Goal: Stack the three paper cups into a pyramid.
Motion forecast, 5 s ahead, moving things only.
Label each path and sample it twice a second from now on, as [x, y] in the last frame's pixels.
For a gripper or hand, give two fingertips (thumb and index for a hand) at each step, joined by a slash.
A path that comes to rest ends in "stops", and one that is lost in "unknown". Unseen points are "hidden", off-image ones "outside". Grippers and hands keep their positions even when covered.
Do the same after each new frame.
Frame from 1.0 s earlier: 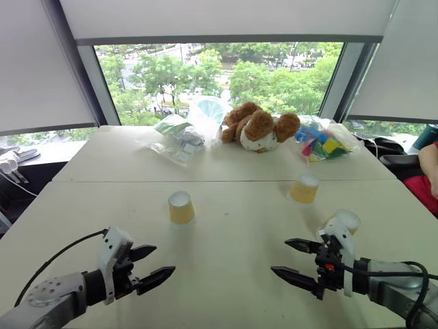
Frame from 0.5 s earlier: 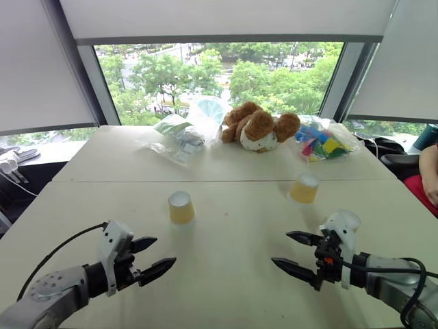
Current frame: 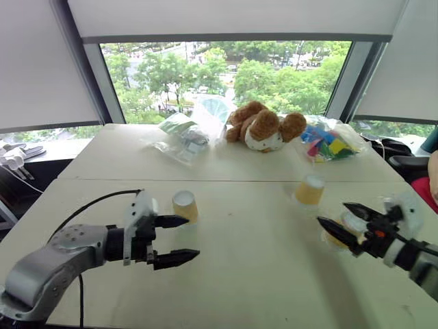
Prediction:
yellow paper cup: [344, 231] [337, 228] [337, 228] [281, 219] [253, 225] stops
yellow paper cup: [309, 192] [302, 189] [302, 189] [300, 189] [305, 188] [305, 188] [303, 188] [301, 187] [295, 215] [283, 227] [280, 228]
black smartphone: [370, 136] [362, 134] stops
left gripper: [190, 221]/[201, 252] [201, 234]/[209, 269] [201, 234]/[210, 268] [188, 233]/[198, 263] [185, 245]/[195, 278] [185, 233]/[196, 265] [190, 230]/[202, 261] [189, 230]/[201, 260] [188, 231]/[200, 263] [185, 233]/[196, 265] [183, 224]/[193, 253]
right gripper: [342, 204]/[317, 218] [359, 209]/[331, 215] [354, 212]/[326, 218] [288, 199]/[272, 214] [254, 204]/[240, 228] [287, 167]/[268, 184] [310, 167]/[288, 176] [310, 170]/[293, 176] [293, 194]/[284, 208] [279, 205]/[272, 223] [279, 205]/[272, 226]

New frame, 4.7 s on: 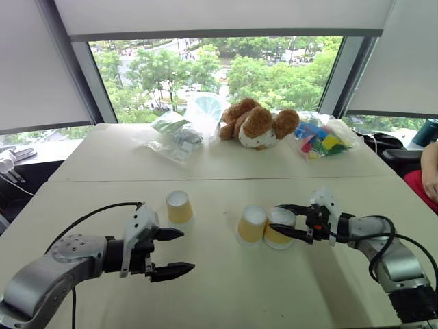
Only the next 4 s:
yellow paper cup: [279, 228] [280, 227] [282, 226] [283, 225] [288, 227] [290, 228] [286, 227] stops
yellow paper cup: [179, 209] [180, 208] [180, 208] [181, 207] [205, 177] [235, 158] [279, 185] [280, 198] [280, 199]
black smartphone: [361, 131] [362, 131] [363, 130] [364, 130] [371, 133] [375, 135] [367, 133] [368, 134] [385, 130]
left gripper: [185, 234]/[195, 265] [181, 218]/[192, 245] [177, 202]/[190, 226] [178, 186]/[190, 207] [206, 154]/[218, 174] [241, 134]/[252, 155] [291, 161]/[299, 185] [293, 175]/[301, 202] [293, 178]/[301, 210]
right gripper: [274, 206]/[268, 225] [283, 205]/[274, 227] [291, 203]/[281, 230] [296, 202]/[285, 231] [312, 203]/[298, 229] [327, 207]/[309, 230] [336, 217]/[314, 238] [335, 215]/[312, 235] [335, 214]/[311, 233]
human hand: [430, 193]/[437, 201] [431, 193]/[437, 201] [432, 193]/[437, 200] [433, 193]/[437, 200] [432, 182]/[428, 184] [418, 165]/[410, 162] [367, 134]/[369, 127] [373, 137]/[370, 134] [391, 138]/[382, 136]

